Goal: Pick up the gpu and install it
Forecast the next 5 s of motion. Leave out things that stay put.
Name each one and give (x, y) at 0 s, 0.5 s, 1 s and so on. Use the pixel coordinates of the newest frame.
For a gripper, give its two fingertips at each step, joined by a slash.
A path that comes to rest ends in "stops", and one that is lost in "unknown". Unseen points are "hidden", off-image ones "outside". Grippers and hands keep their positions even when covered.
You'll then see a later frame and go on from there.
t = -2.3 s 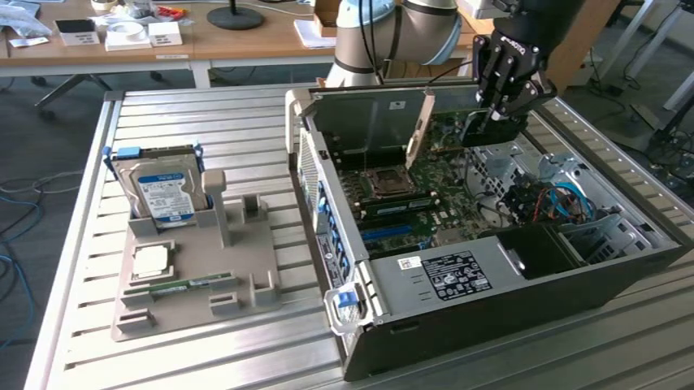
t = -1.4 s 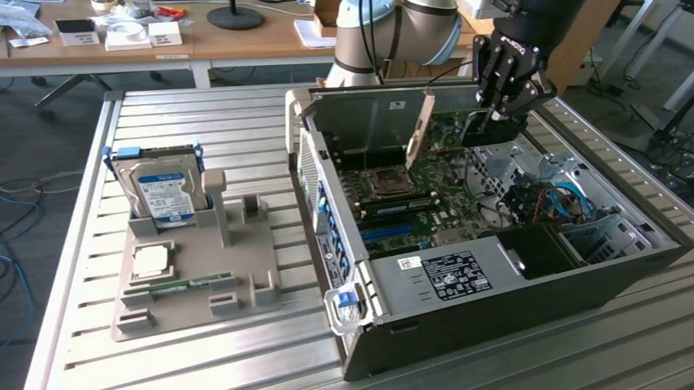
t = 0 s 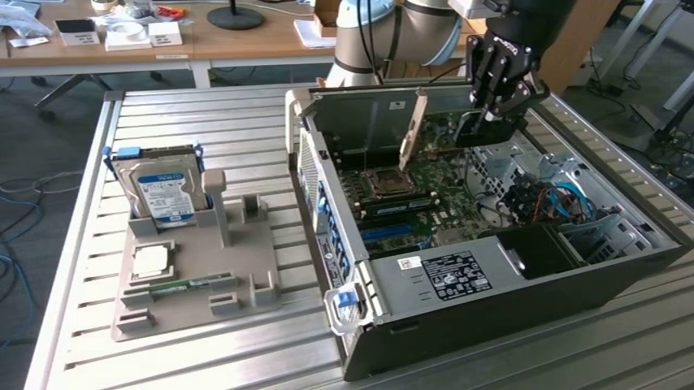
graphics card with metal bracket: (458, 131) (456, 132) (455, 133) (454, 134) (452, 136) (451, 138) (450, 139) (449, 140) stops
gripper: (473, 122)/(479, 130) (471, 122)/(477, 130) (470, 122)/(477, 130) (469, 125)/(475, 133) (467, 128)/(474, 136) (466, 130)/(472, 138) stops

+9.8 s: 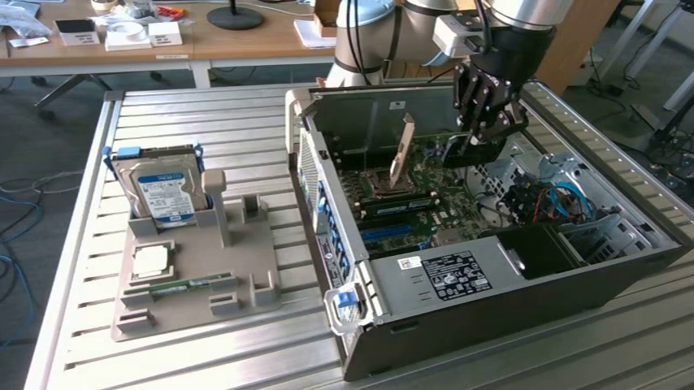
graphics card with metal bracket: (445, 152) (444, 152) (444, 153) (443, 154) (442, 156) (441, 157) (440, 158) (439, 160) stops
gripper: (460, 144)/(466, 152) (460, 144)/(466, 152) (460, 145)/(465, 153) (459, 146)/(465, 154) (459, 147)/(464, 155) (458, 149)/(463, 157) (456, 151)/(462, 159) (453, 154)/(458, 163) stops

